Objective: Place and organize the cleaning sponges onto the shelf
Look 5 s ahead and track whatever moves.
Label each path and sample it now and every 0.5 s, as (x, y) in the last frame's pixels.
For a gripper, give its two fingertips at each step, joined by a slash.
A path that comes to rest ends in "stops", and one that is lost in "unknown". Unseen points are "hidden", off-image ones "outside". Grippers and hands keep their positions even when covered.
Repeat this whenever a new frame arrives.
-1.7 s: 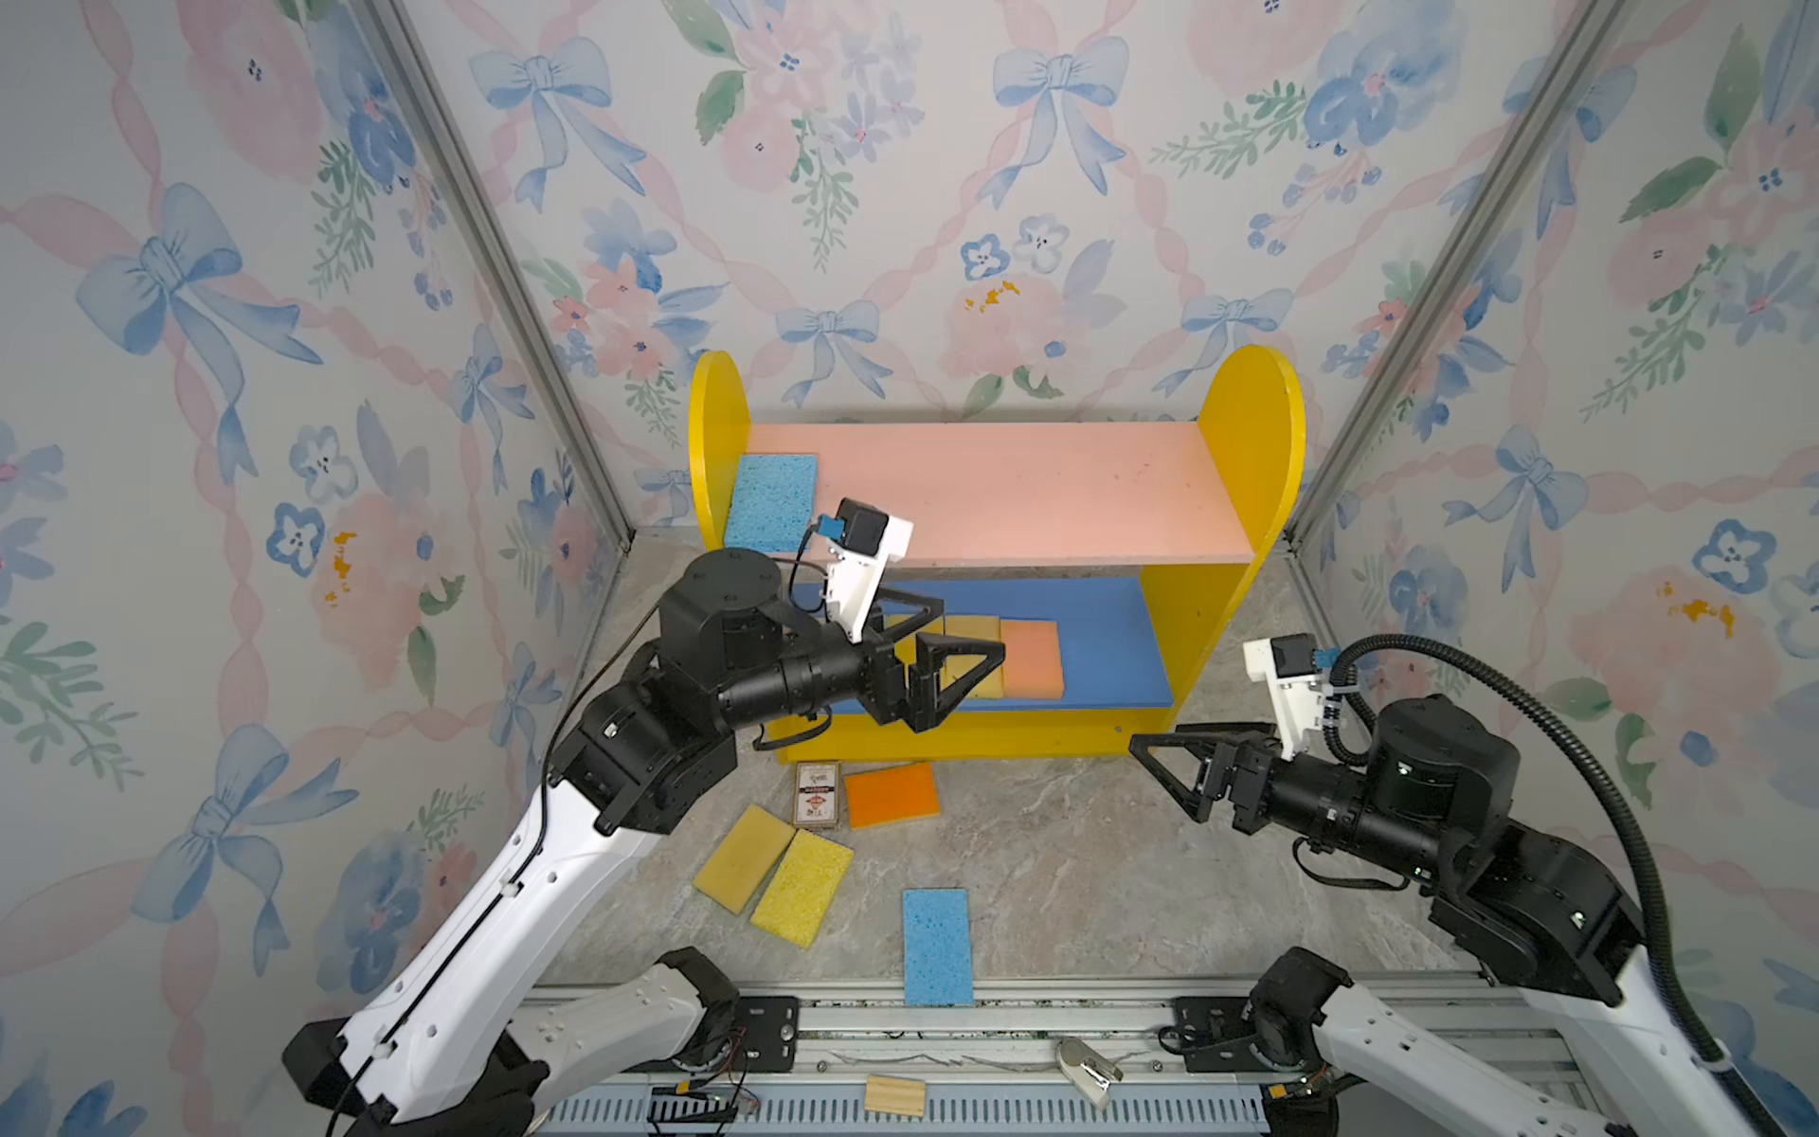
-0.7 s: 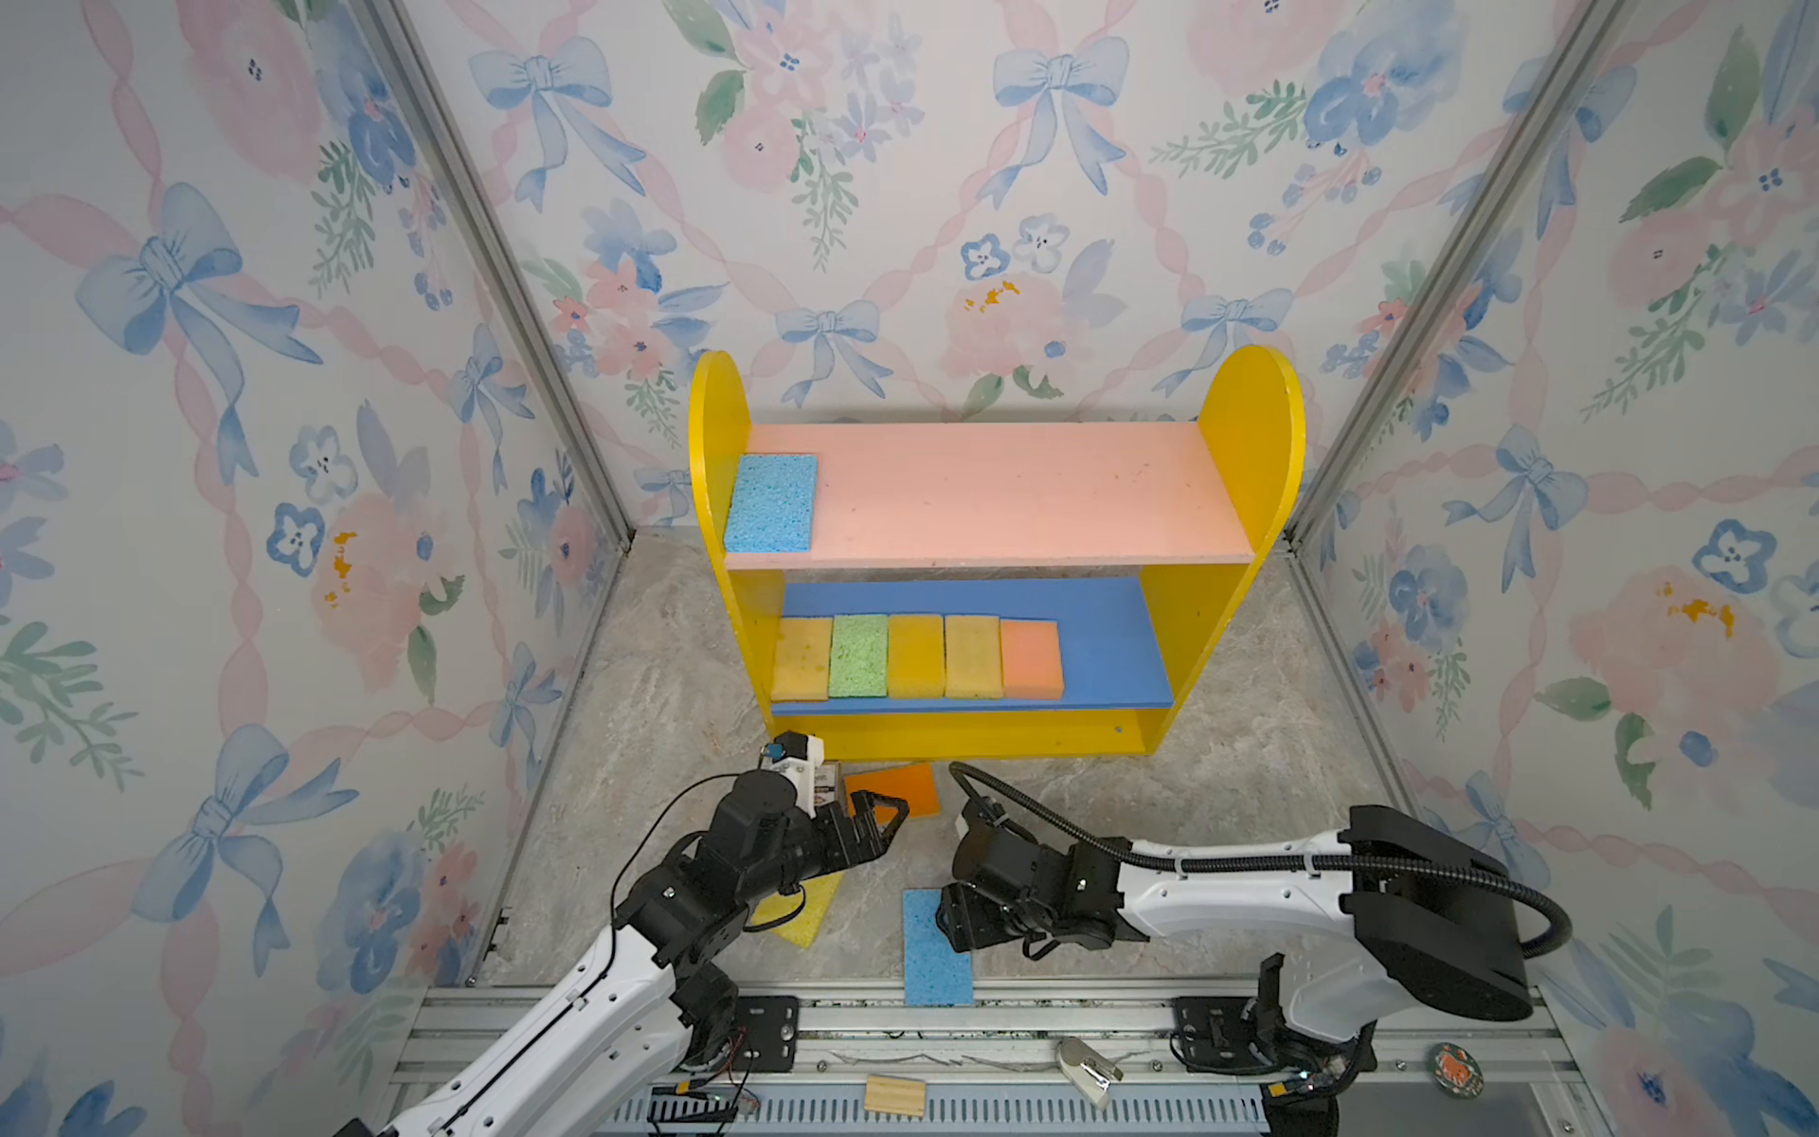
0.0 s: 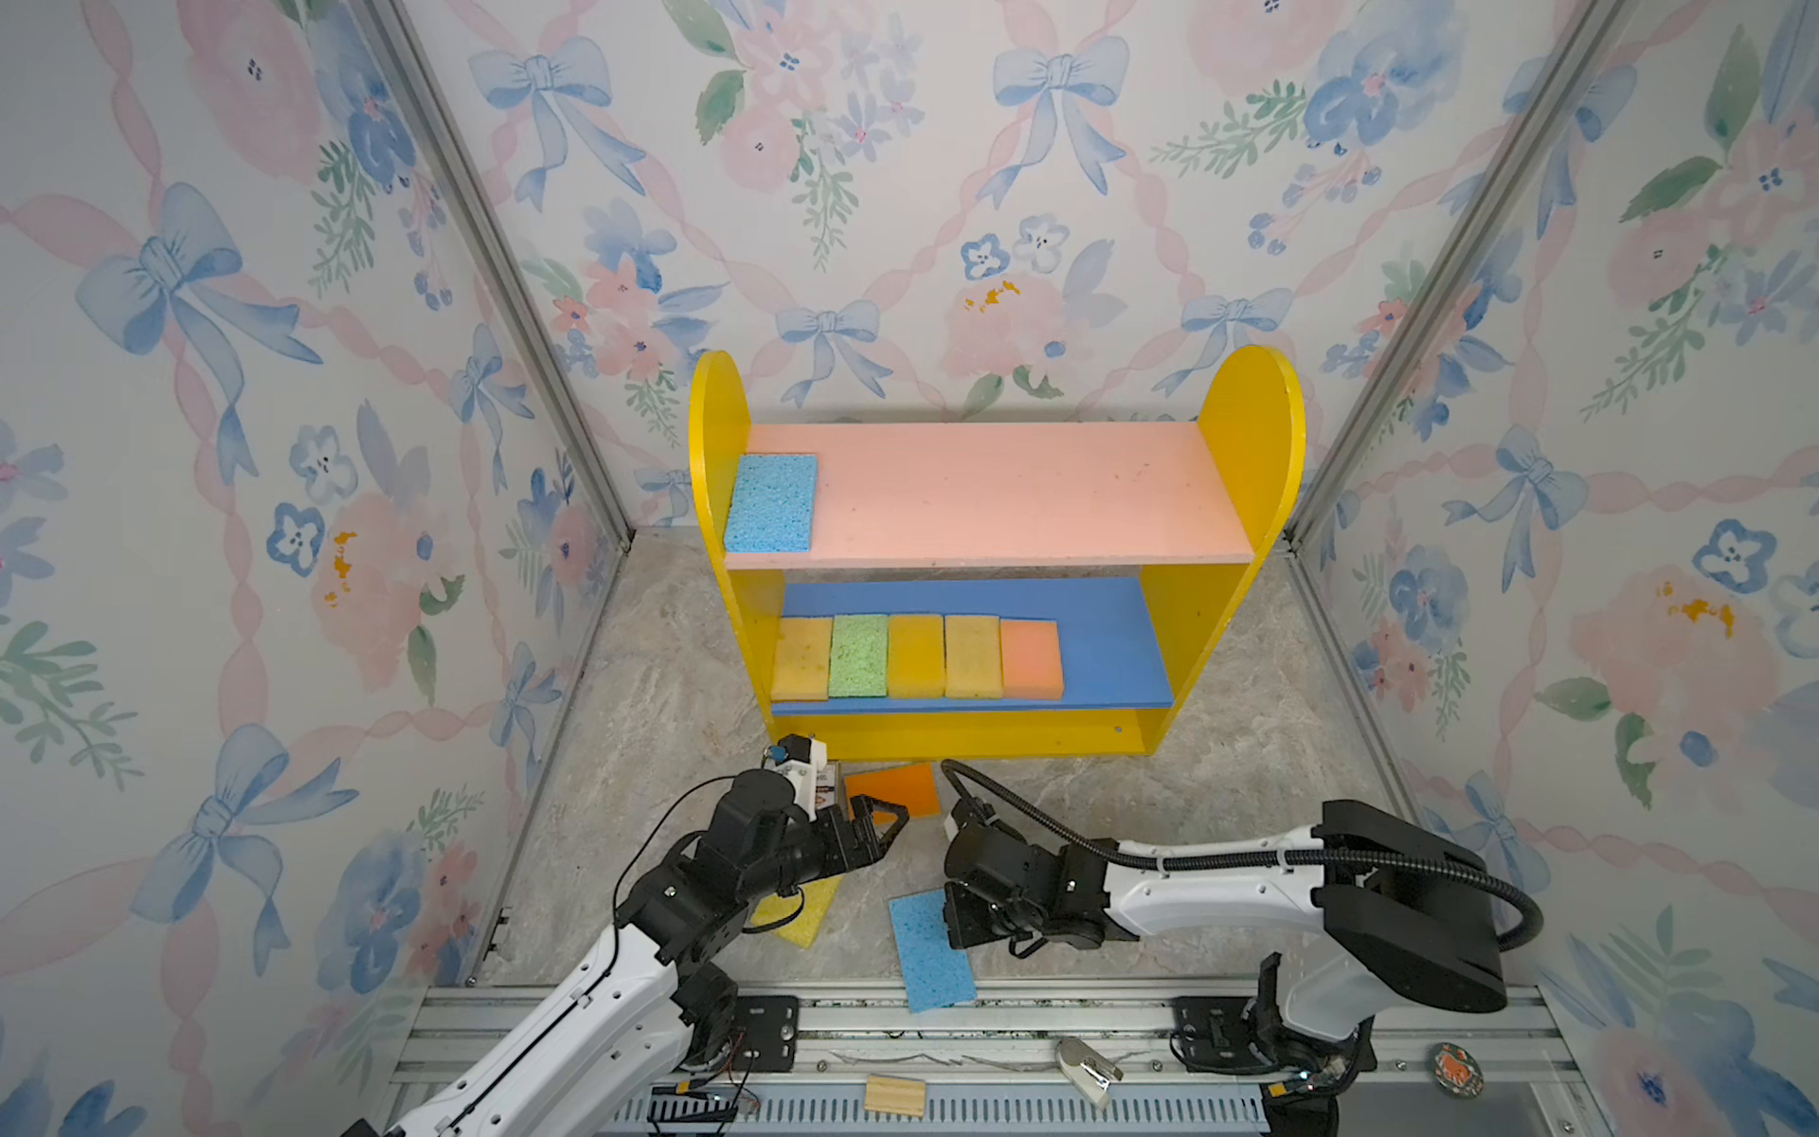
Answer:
blue sponge: (932, 949) (973, 871) (992, 852) (979, 850) (970, 830) (967, 810) (978, 796) (975, 713) (901, 526) (875, 493) (879, 496)
robot's left gripper: (856, 830)/(905, 814) (878, 820)/(922, 810) (935, 813)/(960, 813) (961, 818)/(965, 818) (955, 800)/(957, 800) (951, 776)/(952, 776) (920, 768)/(942, 768) (836, 761)/(889, 758) (825, 764)/(885, 770) stops
robot's right gripper: (946, 914)/(948, 914) (991, 827)/(992, 827) (1014, 818)/(1016, 817) (998, 813)/(999, 813) (996, 826)/(1024, 820) (996, 841)/(1004, 837) (1009, 833)/(1010, 833) (1010, 756)/(1011, 756) (928, 568)/(929, 568) (891, 516)/(892, 516) (883, 514)/(920, 521)

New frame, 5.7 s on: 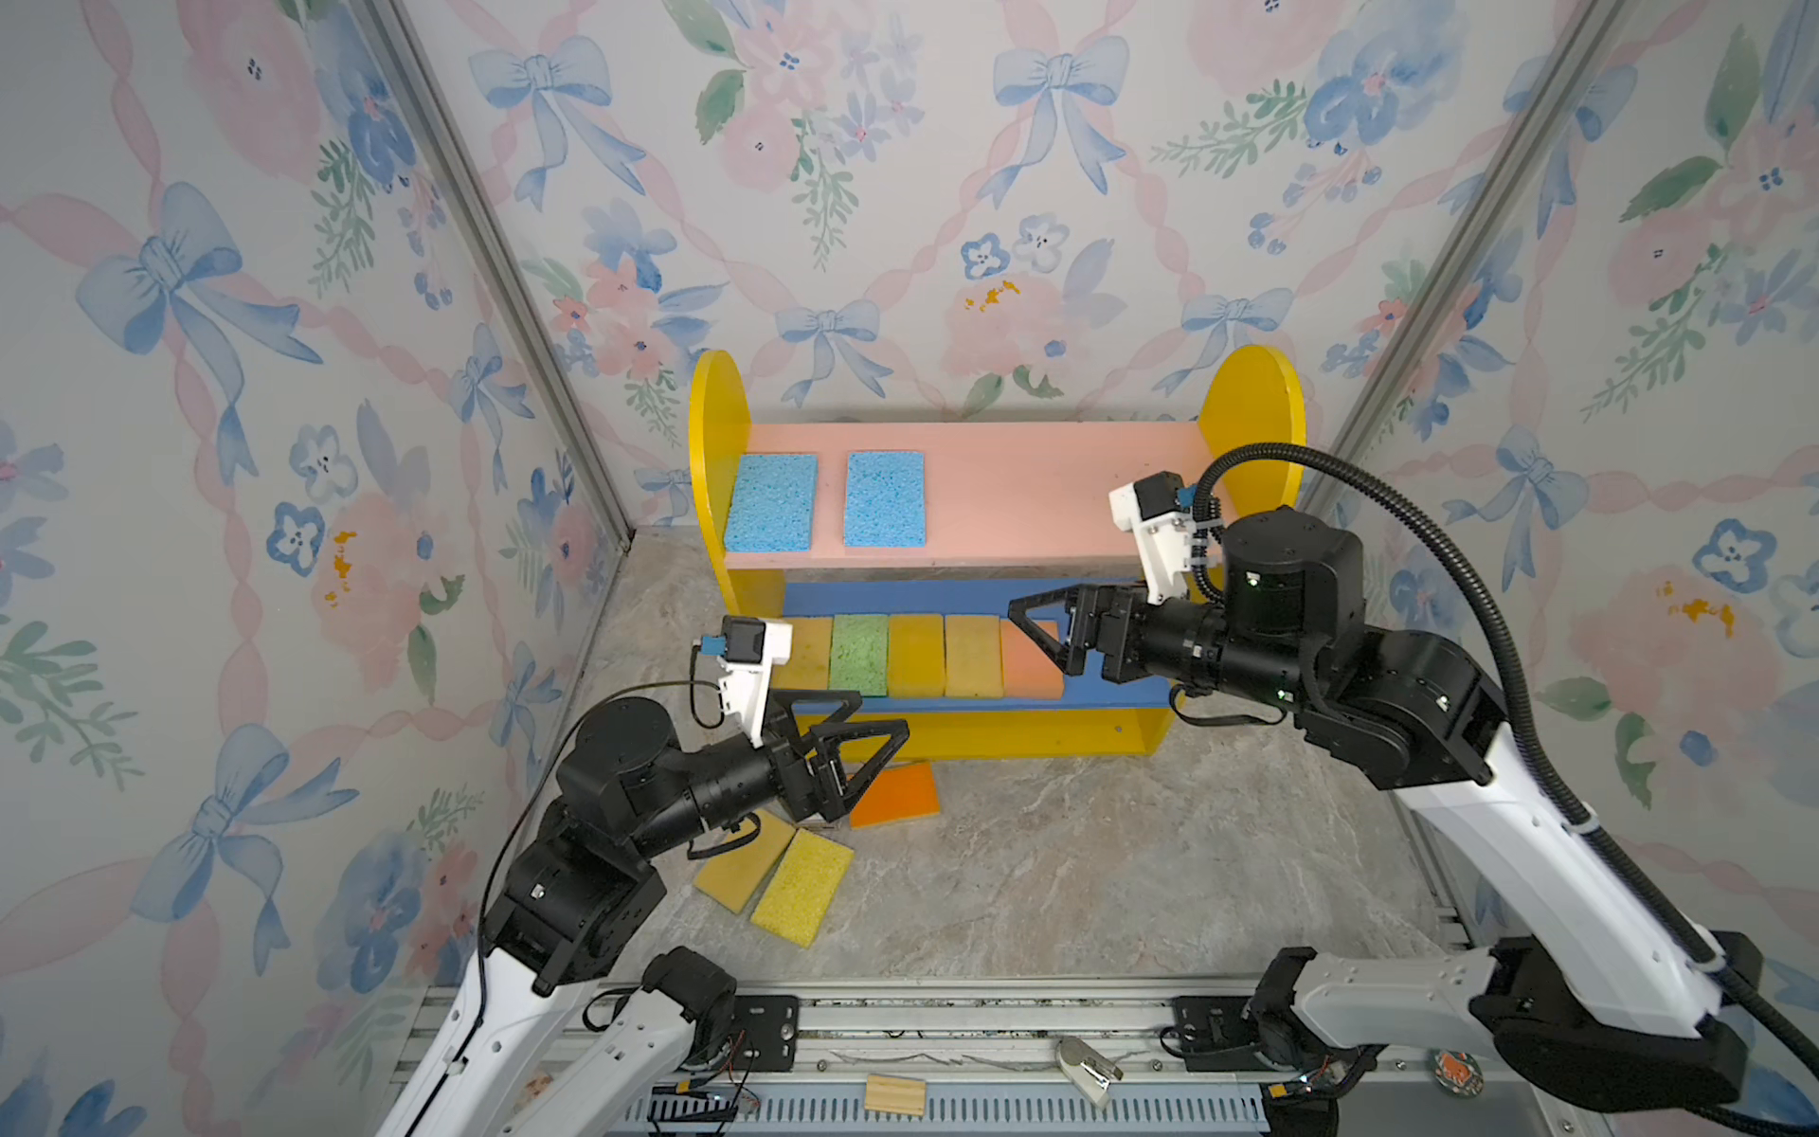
robot's left gripper: (861, 700)/(906, 728) (1015, 472)/(1077, 488) (1058, 443)/(1129, 451) (1004, 450)/(1072, 455) (957, 447)/(1023, 453) (958, 447)/(1021, 454) (1033, 525)/(1095, 558) (894, 797)/(956, 812) (820, 796)/(881, 784) stops
robot's right gripper: (1010, 608)/(1063, 604) (1059, 706)/(1112, 703) (1107, 707)/(1162, 709) (1110, 715)/(1164, 720) (1101, 713)/(1153, 721) (1103, 712)/(1153, 721) (1111, 722)/(1161, 730) (1072, 812)/(1121, 822) (958, 836)/(1003, 856) (886, 819)/(908, 851) (874, 802)/(888, 833)

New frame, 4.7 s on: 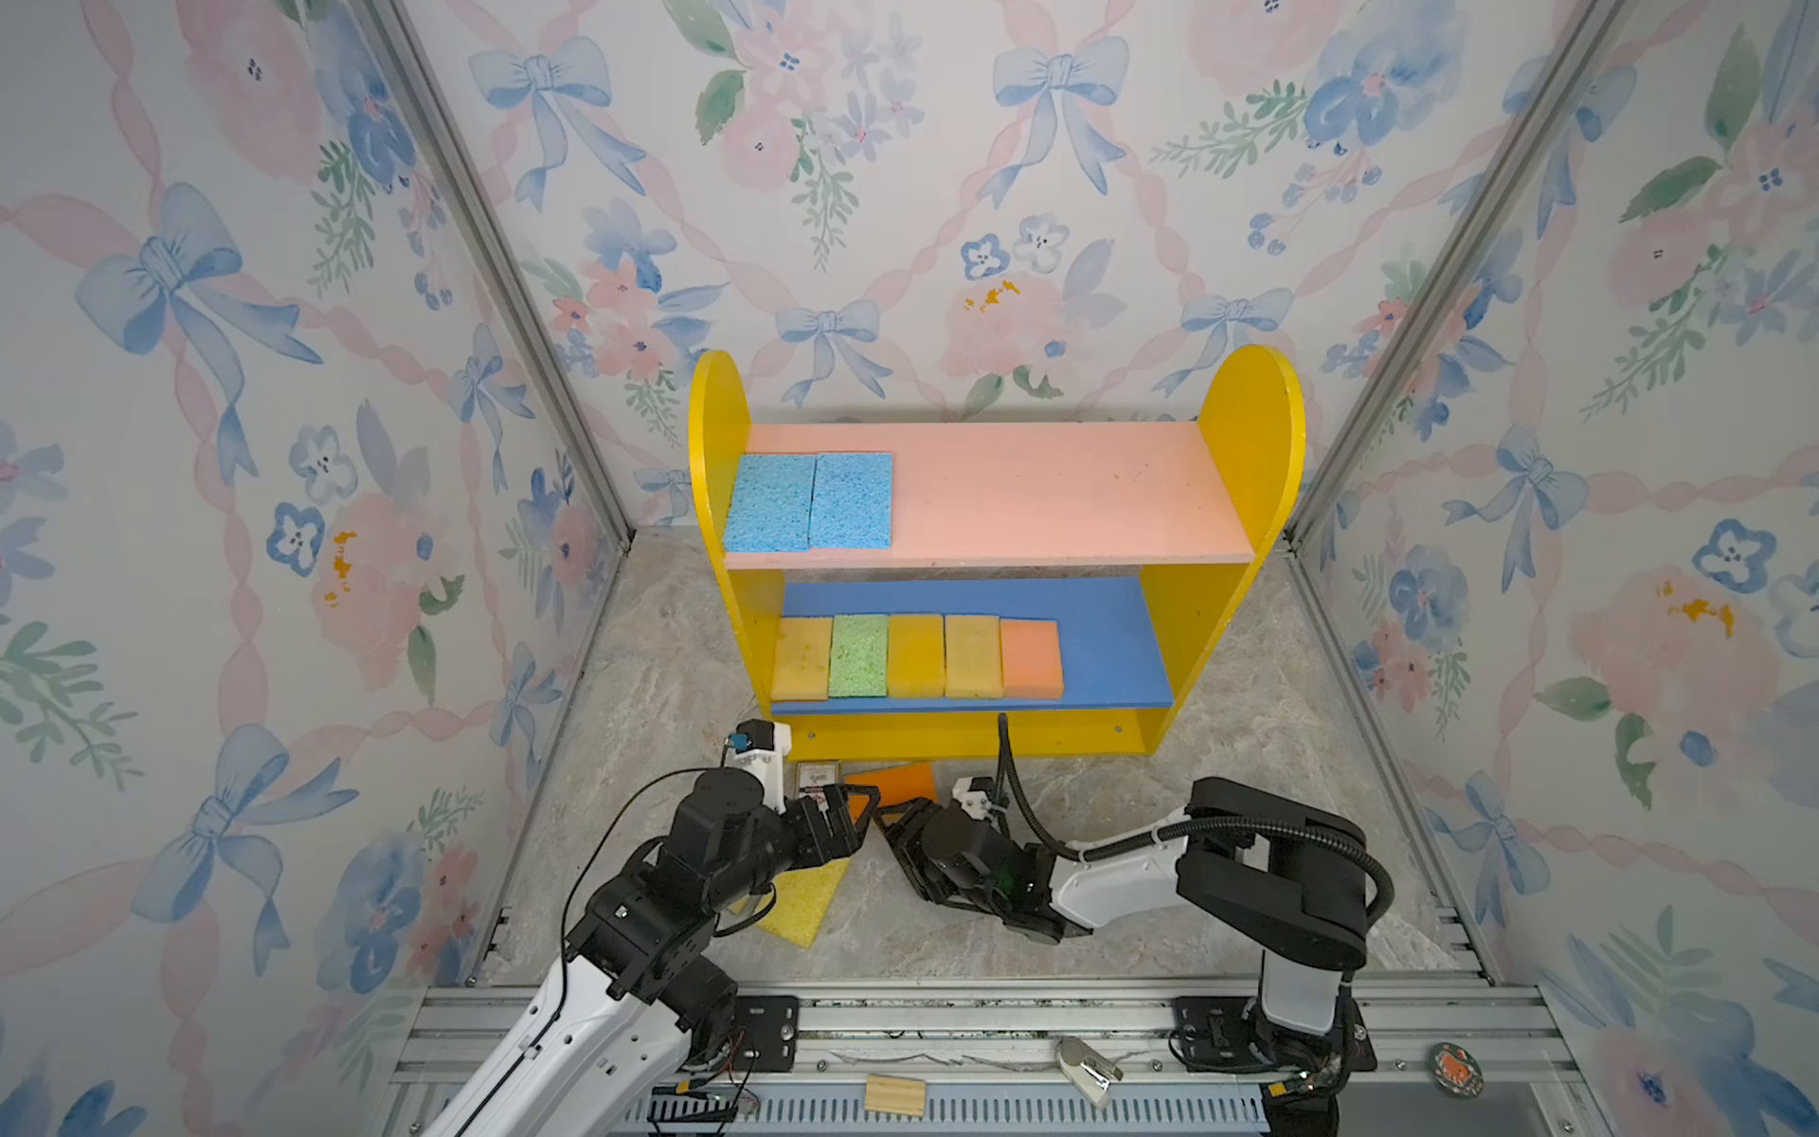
orange sponge: (890, 793) (892, 789) (895, 787) (941, 807) (952, 830) (959, 830) (961, 803) (961, 778) (981, 752) (1012, 640) (961, 506)
robot's left gripper: (817, 806)/(876, 793) (817, 806)/(876, 793) (819, 807)/(878, 796) (845, 819)/(901, 815) (894, 819)/(932, 813) (942, 804)/(949, 803) (945, 772)/(946, 771) (942, 746)/(943, 745) (927, 744)/(935, 735) (856, 742)/(899, 739) (836, 747)/(895, 756)
robot's right gripper: (876, 814)/(894, 847) (880, 797)/(891, 824) (891, 811)/(892, 815) (949, 831)/(950, 832) (982, 852)/(983, 851) (985, 854)/(989, 851) (994, 828)/(1021, 810) (985, 834)/(999, 823) (995, 817)/(997, 817) (1029, 698)/(1030, 697) (975, 556)/(979, 557)

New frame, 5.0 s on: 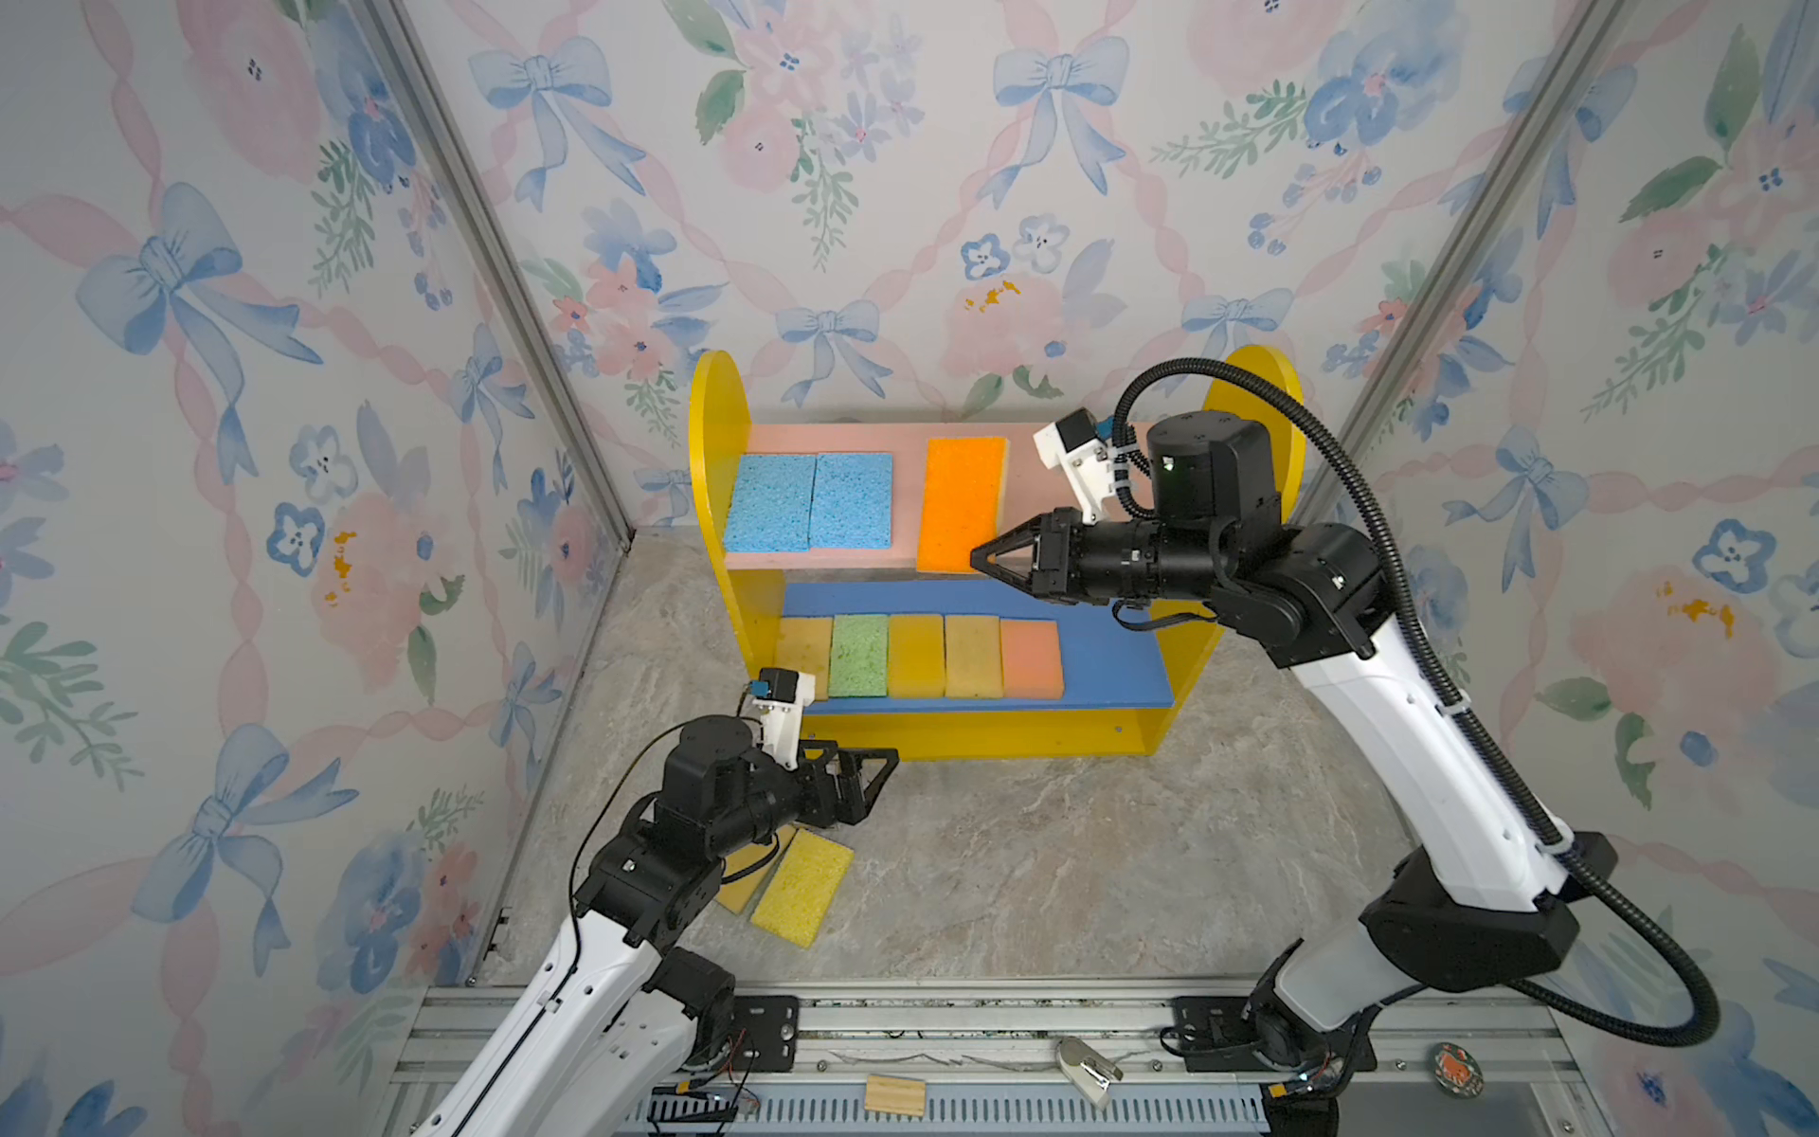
orange sponge: (961, 506) (935, 483) (952, 495) (952, 495) (936, 493) stops
robot's right gripper: (975, 556)/(979, 557) (943, 521)/(962, 530) (964, 516)/(999, 528) (972, 514)/(1015, 521) (949, 499)/(970, 505) (951, 502)/(967, 506) (956, 500)/(979, 505) (937, 501)/(963, 507) (936, 492)/(968, 499) (971, 521)/(1009, 523) (1016, 808)/(1063, 786)

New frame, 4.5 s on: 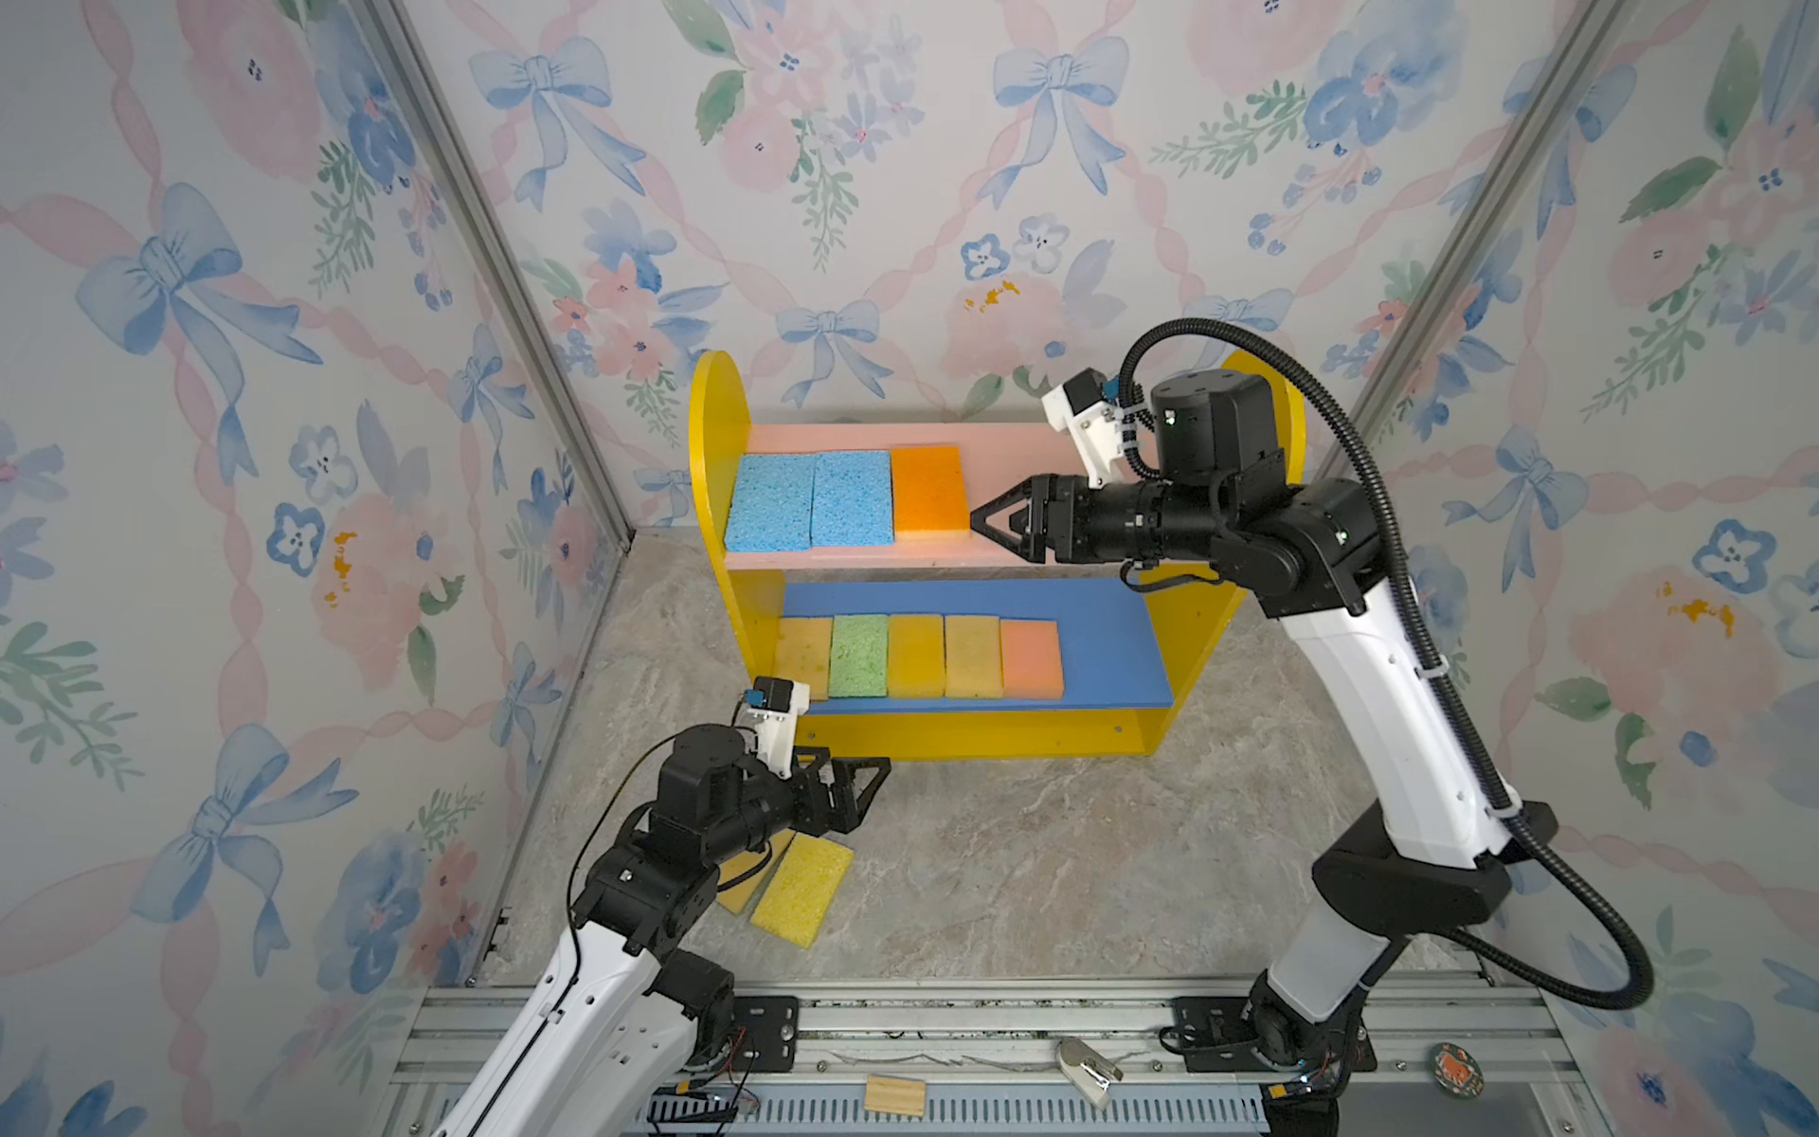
bright yellow sponge: (801, 887) (801, 887) (801, 887) (801, 887) (799, 888) (839, 879) (930, 837) (965, 797) (957, 789) (954, 770) (956, 761)
robot's left gripper: (828, 753)/(887, 764) (820, 759)/(877, 766) (814, 770)/(869, 770) (805, 773)/(861, 772) (803, 775)/(859, 774) (804, 776)/(860, 776) (842, 788)/(888, 785) (914, 789)/(942, 789) (942, 764)/(943, 764) (934, 741)/(935, 740) (933, 740)/(935, 740)
robot's right gripper: (971, 521)/(1009, 523) (1016, 808)/(1063, 786) (876, 906)/(928, 895) (809, 897)/(850, 906) (806, 900)/(828, 906) (846, 896)/(847, 896) (966, 842)/(968, 841) (992, 797)/(993, 797) (984, 797)/(1007, 786) (987, 805)/(1007, 797) (982, 801)/(986, 800)

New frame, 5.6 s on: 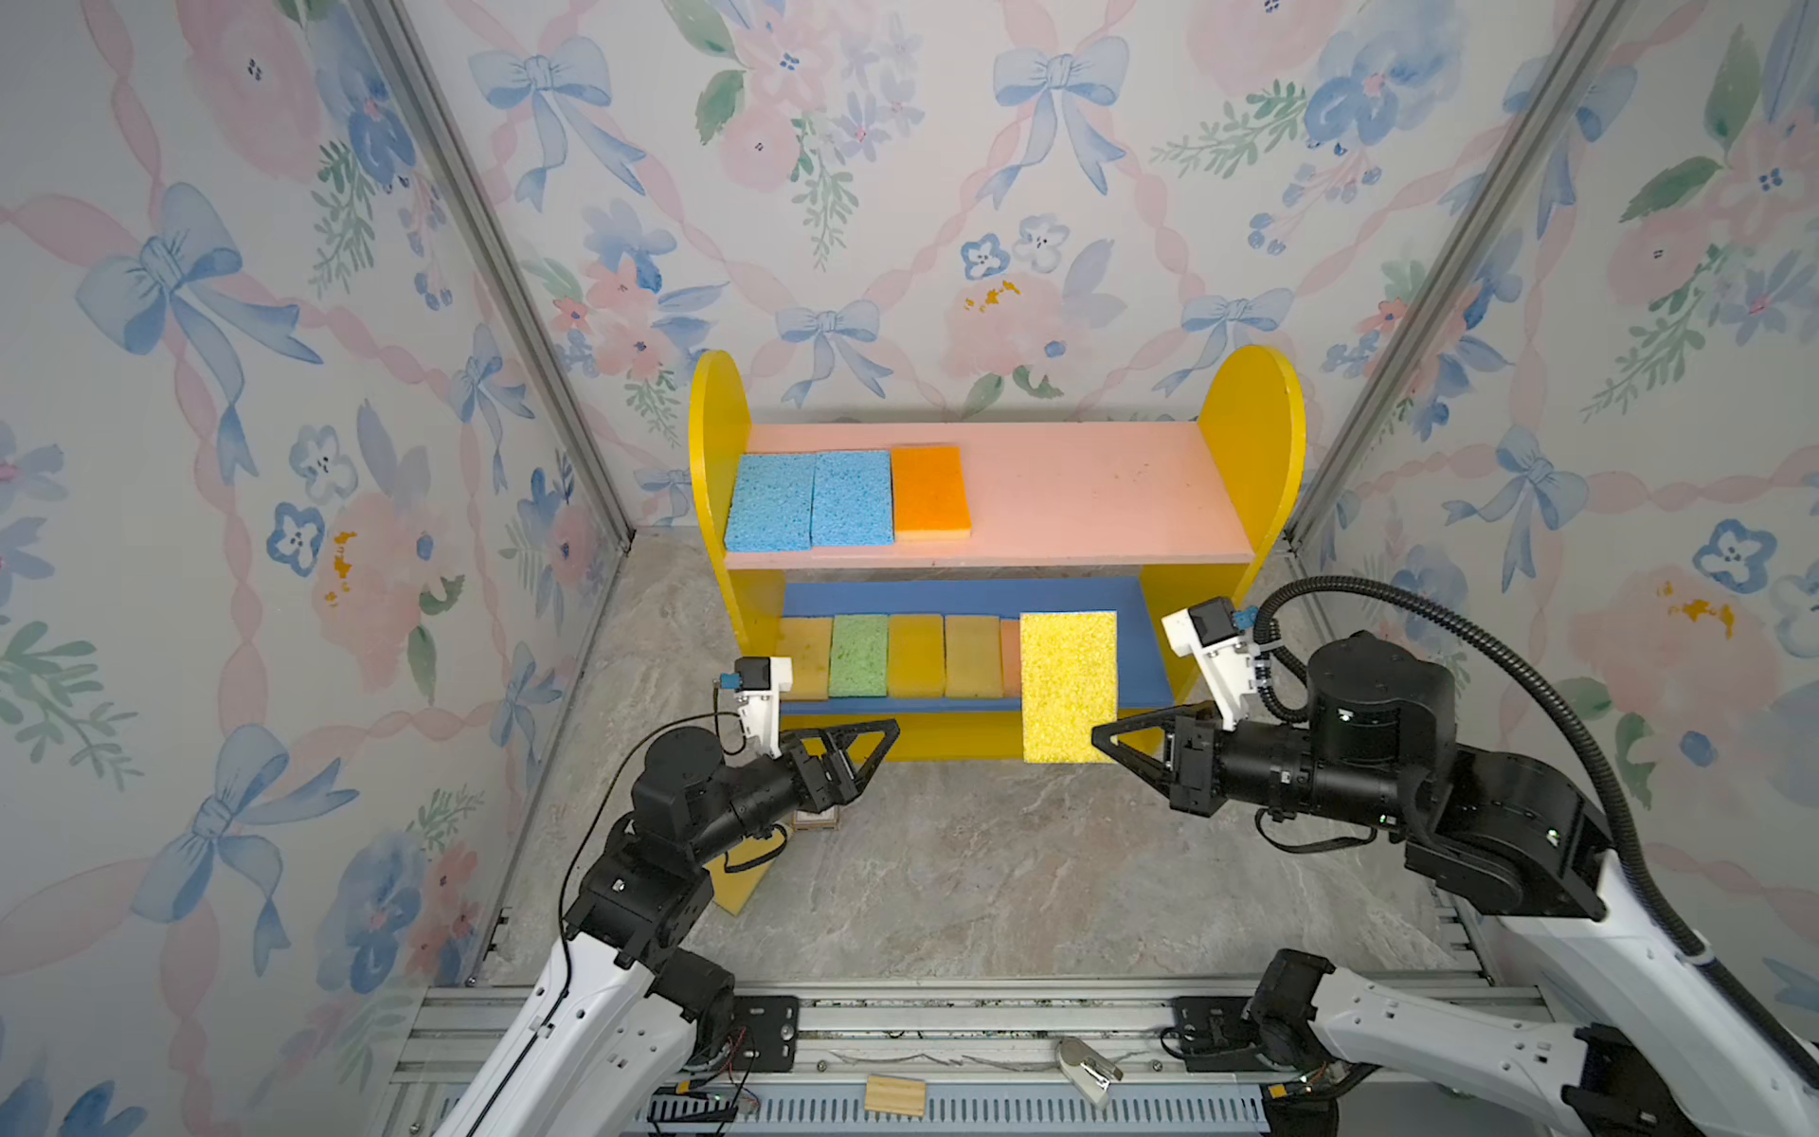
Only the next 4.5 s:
bright yellow sponge: (1069, 685) (1069, 557) (1030, 500) (1016, 496) stops
robot's left gripper: (854, 730)/(895, 727) (831, 734)/(892, 747) (832, 753)/(892, 767) (834, 752)/(894, 766) (834, 751)/(894, 765) (834, 751)/(894, 765) (828, 746)/(889, 761) (799, 736)/(864, 750) (743, 728)/(814, 745) (739, 728)/(810, 745)
robot's right gripper: (1092, 733)/(1096, 732) (1106, 598)/(1110, 598) (1057, 535)/(1061, 536) (1032, 509)/(1058, 519) (1038, 498)/(1063, 509) (1013, 485)/(1037, 496) (1077, 523)/(1106, 531) (1012, 851)/(1048, 846) (822, 879)/(868, 880) (755, 864)/(791, 879)

